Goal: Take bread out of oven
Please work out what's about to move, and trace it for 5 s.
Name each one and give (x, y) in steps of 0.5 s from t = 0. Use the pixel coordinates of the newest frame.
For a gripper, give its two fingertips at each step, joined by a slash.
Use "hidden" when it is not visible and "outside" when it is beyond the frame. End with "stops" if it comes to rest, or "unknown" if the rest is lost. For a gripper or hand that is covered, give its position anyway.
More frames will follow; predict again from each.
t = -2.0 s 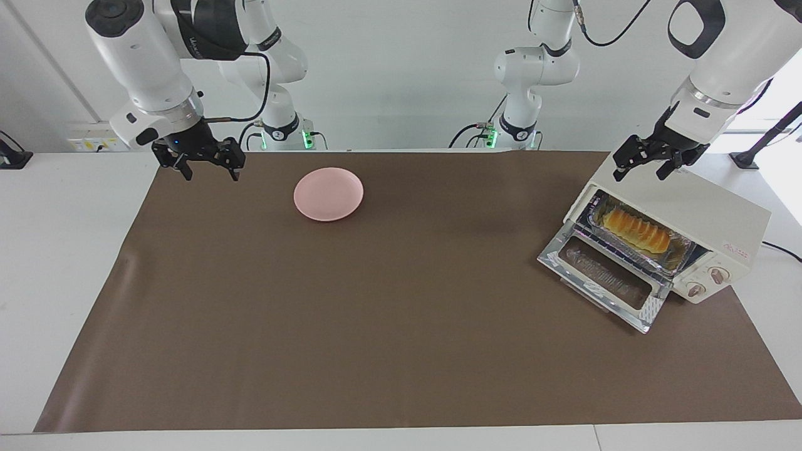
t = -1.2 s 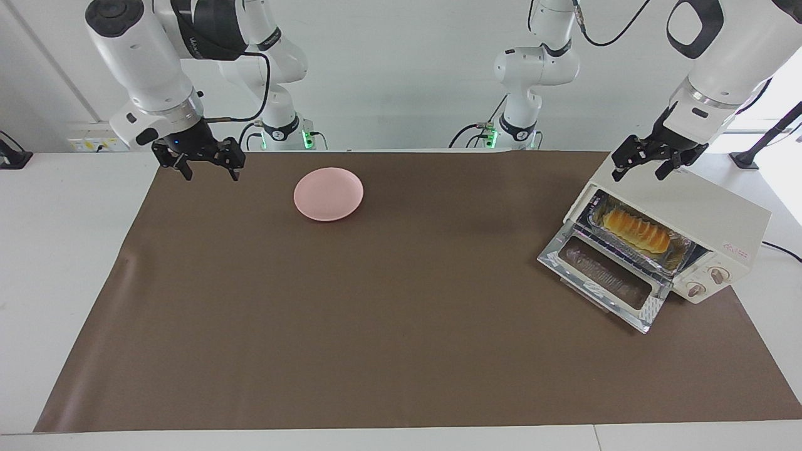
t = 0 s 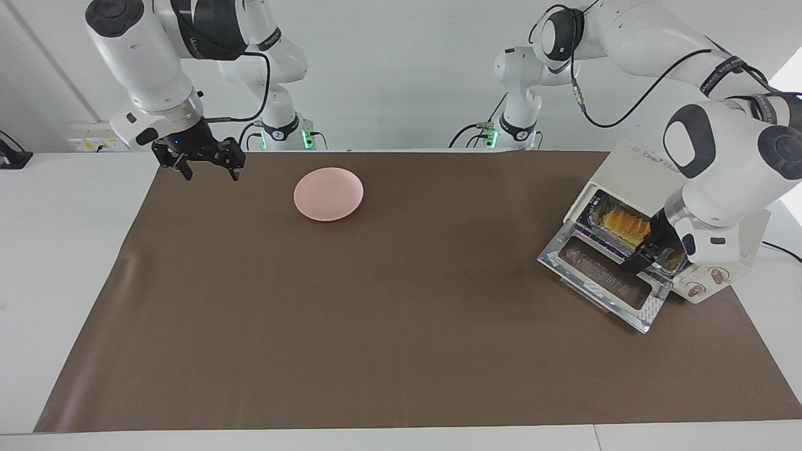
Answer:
golden bread loaf: (635, 231) (635, 231) (635, 231) (635, 231) (633, 235) (633, 253) (558, 276) (466, 247) (436, 243) (429, 249) (429, 249)
foil tray: (634, 234) (634, 234) (634, 234) (634, 234) (633, 239) (633, 256) (557, 275) (467, 246) (434, 243) (424, 247) (422, 247)
robot's left gripper: (626, 266)/(650, 240) (636, 278)/(651, 245) (620, 280)/(636, 248) (615, 274)/(631, 243) (609, 265)/(617, 251) (609, 269)/(610, 269) (523, 278)/(524, 278) (437, 247)/(437, 246) (409, 239)/(410, 239) (399, 242)/(403, 242) (411, 234)/(448, 227)
robot's right gripper: (190, 176)/(234, 177) (190, 176)/(234, 177) (190, 176)/(234, 177) (190, 176)/(234, 177) (190, 176)/(234, 177) (190, 176)/(234, 177) (190, 176)/(234, 177) (190, 176)/(234, 177) (190, 176)/(234, 177) (193, 177)/(237, 177) (240, 202)/(282, 196)

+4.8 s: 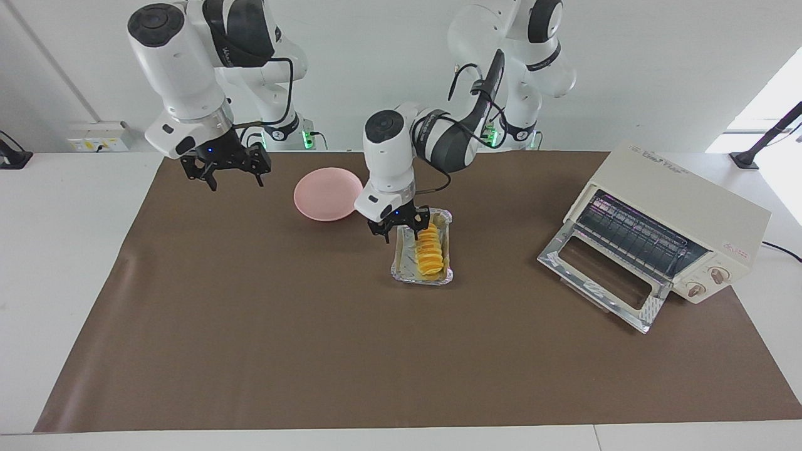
golden bread loaf: (429, 249) (429, 249) (429, 249) (428, 249) (421, 253) (405, 260) (347, 270) (325, 274) (325, 274) (325, 274) (321, 253)
foil tray: (422, 247) (422, 247) (422, 247) (422, 247) (415, 251) (400, 259) (337, 268) (313, 272) stops
robot's left gripper: (390, 242)/(414, 239) (518, 213)/(554, 198) (597, 179)/(631, 165) (607, 151)/(642, 139) (608, 155)/(642, 144) stops
robot's right gripper: (216, 188)/(259, 184) (298, 221)/(336, 215) (366, 228)/(401, 229) (376, 241)/(406, 246) (395, 244)/(396, 244) (347, 260)/(347, 260) (290, 269)/(291, 269) (280, 270)/(305, 268) (298, 278)/(332, 277) (313, 278)/(330, 278) (317, 263)/(321, 262)

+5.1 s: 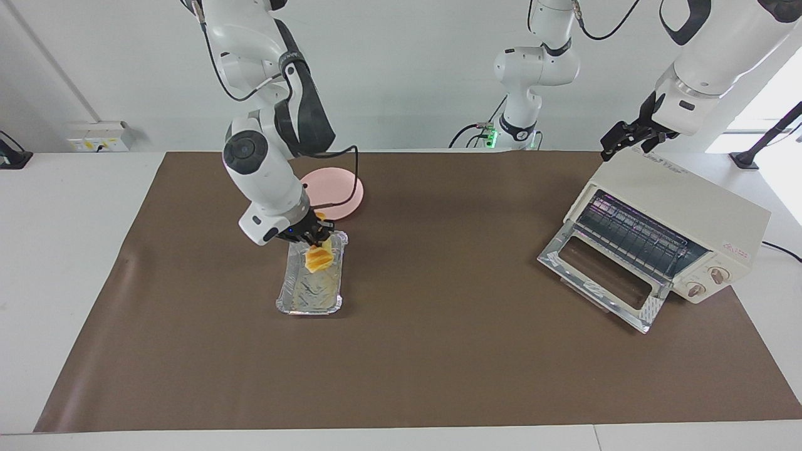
golden bread loaf: (320, 242) (327, 192) stops
robot's right gripper: (314, 248)/(318, 248) (322, 192)/(325, 192) (327, 190)/(330, 190) (326, 196)/(328, 196) (313, 196)/(339, 197) (282, 189)/(318, 188) (218, 193)/(262, 186) (203, 190)/(248, 186) (193, 191)/(239, 188) (188, 187)/(234, 185) (177, 183)/(223, 182)

